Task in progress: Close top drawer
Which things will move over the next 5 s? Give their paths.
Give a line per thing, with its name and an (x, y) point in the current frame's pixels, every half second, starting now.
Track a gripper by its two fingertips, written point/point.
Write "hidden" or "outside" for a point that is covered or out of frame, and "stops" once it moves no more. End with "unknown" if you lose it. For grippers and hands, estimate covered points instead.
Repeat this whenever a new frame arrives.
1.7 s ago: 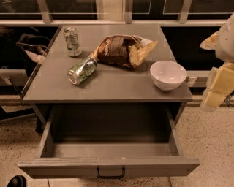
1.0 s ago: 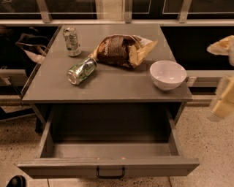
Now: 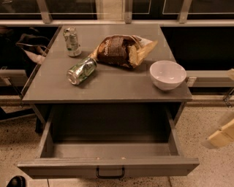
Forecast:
robot gripper with yellow fingers: (227, 73)/(207, 145) (220, 79)/(201, 149) (208, 86)/(197, 156) (196, 94)/(195, 165) (198, 101)/(191, 169) (202, 107)/(187, 170) (200, 112)/(183, 167) (191, 127)/(185, 148) (188, 134)/(188, 139) (186, 139)/(186, 143) (184, 143)/(184, 146)

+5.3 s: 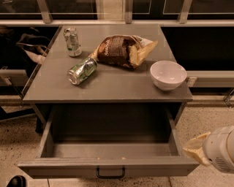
grey drawer with black handle: (110, 143) (110, 143) (110, 143) (110, 143) (110, 143) (110, 143) (110, 143) (110, 141) (110, 133) (110, 132) (110, 128)
robot gripper with yellow fingers: (183, 146)/(183, 149) (182, 150)/(182, 152) (181, 156)/(181, 159) (180, 164)/(180, 166) (179, 172)/(179, 174) (177, 175)/(177, 177) (176, 179)/(176, 181) (168, 170)/(168, 172) (160, 154)/(160, 156) (157, 150)/(157, 152) (152, 144)/(152, 146)

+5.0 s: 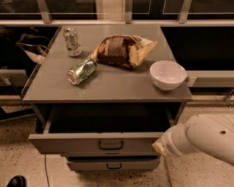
grey drawer with black handle: (110, 128) (110, 126) (110, 122) (110, 122) (110, 120) stops
robot gripper with yellow fingers: (152, 144)/(152, 146) (148, 139)/(148, 140) (142, 129)/(142, 131) (141, 129)/(141, 131) (138, 127)/(138, 129) (137, 126)/(137, 127) (137, 126)/(137, 127) (145, 130)/(145, 132) (149, 133)/(149, 135) (155, 134)/(150, 140) (162, 129)/(143, 146)

